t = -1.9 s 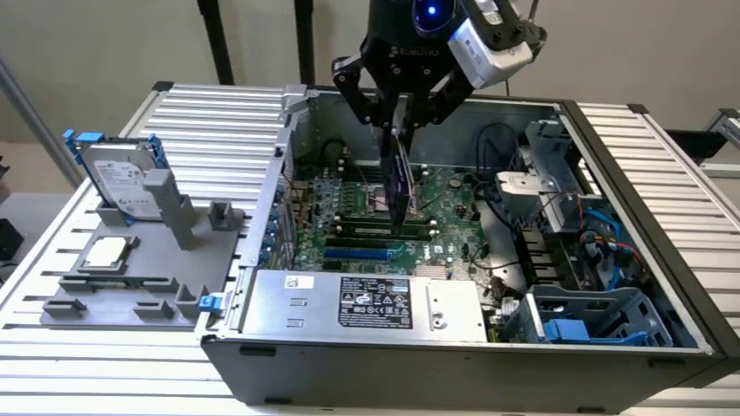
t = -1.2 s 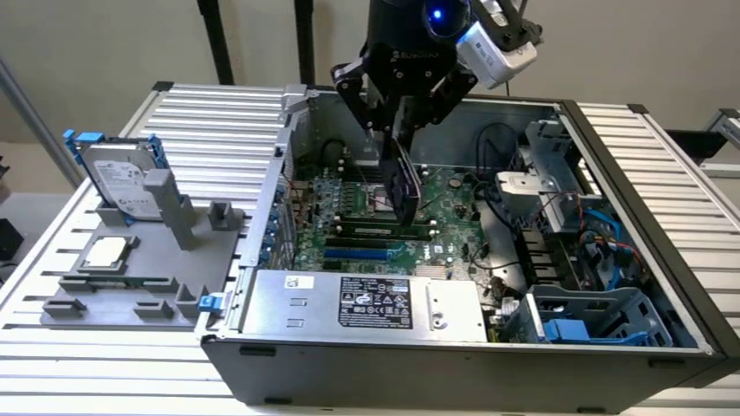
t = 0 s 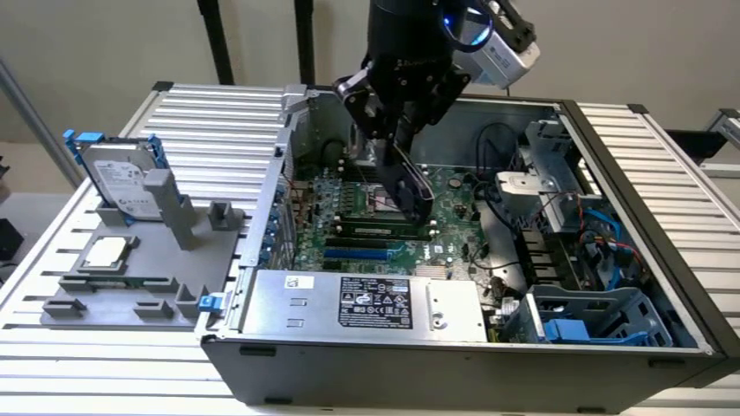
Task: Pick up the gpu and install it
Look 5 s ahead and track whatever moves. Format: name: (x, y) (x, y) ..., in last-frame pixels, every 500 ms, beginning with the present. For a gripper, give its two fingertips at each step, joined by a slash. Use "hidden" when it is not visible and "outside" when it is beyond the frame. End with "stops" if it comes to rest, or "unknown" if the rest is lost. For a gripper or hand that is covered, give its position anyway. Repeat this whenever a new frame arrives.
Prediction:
graphics card: (391, 174) (389, 176) (388, 177) (388, 178) (387, 179) (386, 180) (386, 182) (385, 184) (385, 186) stops
gripper: (391, 159)/(391, 159) (391, 162)/(391, 162) (391, 164)/(391, 164) (390, 167)/(390, 167) (390, 170)/(390, 170) (390, 173)/(390, 173) (389, 176)/(389, 176) (389, 179)/(389, 179) (389, 182)/(389, 182) (389, 186)/(389, 186) (389, 189)/(389, 189)

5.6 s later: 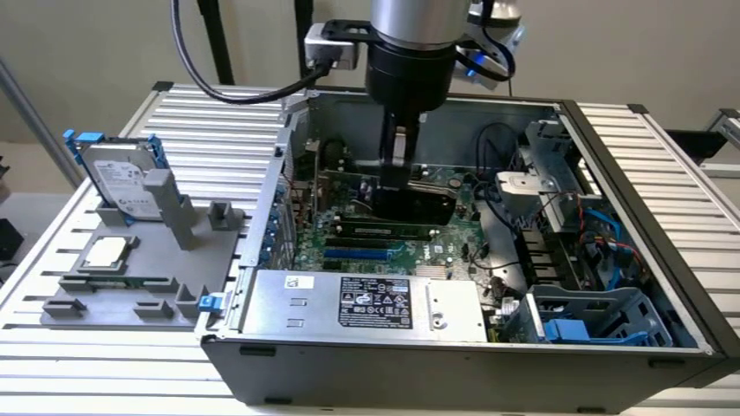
graphics card: (384, 193) (381, 197) (374, 202) (367, 208) (364, 211) (363, 213) stops
gripper: (388, 194)/(388, 194) (387, 198)/(387, 198) (378, 202)/(378, 202) (372, 206)/(372, 206) (370, 209)/(370, 209) (369, 210)/(369, 210) (368, 212)/(368, 212) stops

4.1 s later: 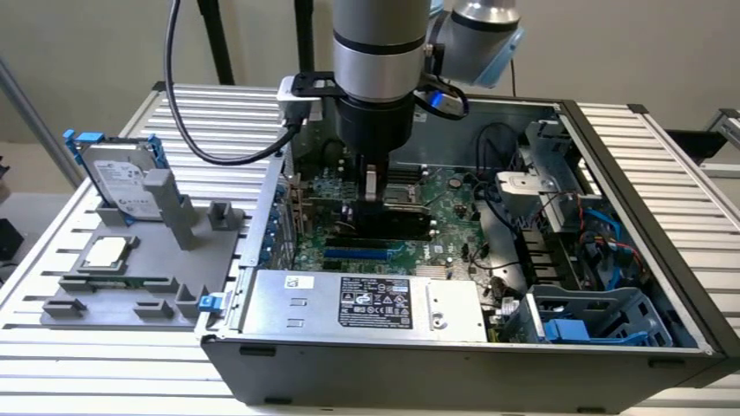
graphics card: (362, 217) (361, 218) (360, 219) (358, 221) (357, 222) (355, 224) (354, 225) stops
gripper: (368, 215)/(368, 215) (367, 215)/(367, 215) (366, 217)/(366, 217) (363, 219)/(363, 219) (361, 221)/(361, 221) (360, 223)/(360, 223) (359, 225)/(359, 225) stops

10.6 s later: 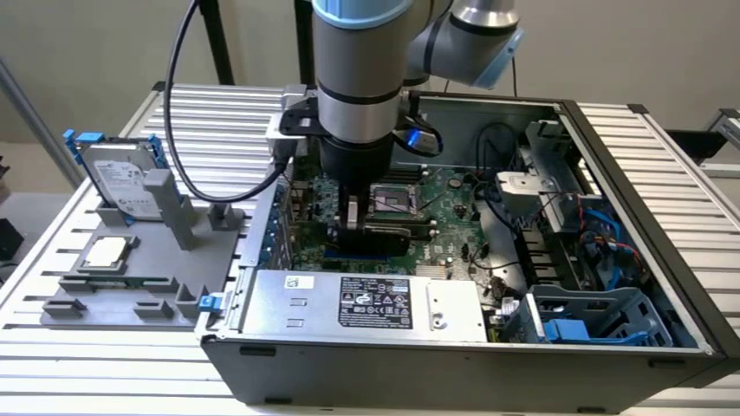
gripper: (352, 236)/(352, 236) (352, 237)/(352, 237) (352, 237)/(352, 237) (351, 237)/(351, 237) (351, 237)/(351, 237) (351, 237)/(351, 237) (351, 236)/(351, 236) (351, 237)/(351, 237) (351, 238)/(351, 238) (350, 239)/(350, 239) (352, 206)/(349, 258)

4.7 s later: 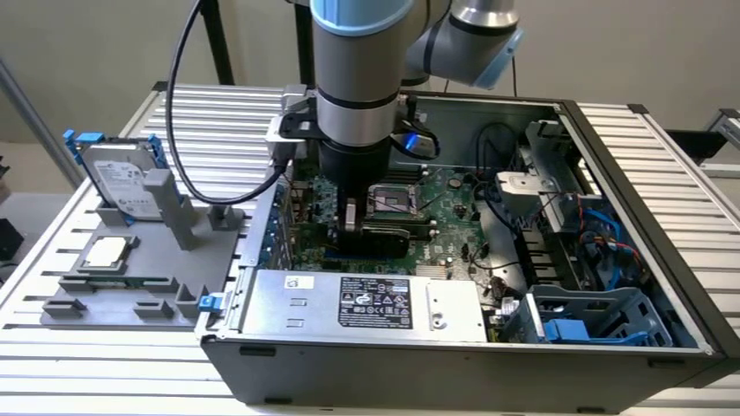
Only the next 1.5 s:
gripper: (350, 239)/(350, 239) (353, 202)/(349, 254) (353, 190)/(349, 242) (351, 212)/(351, 212)

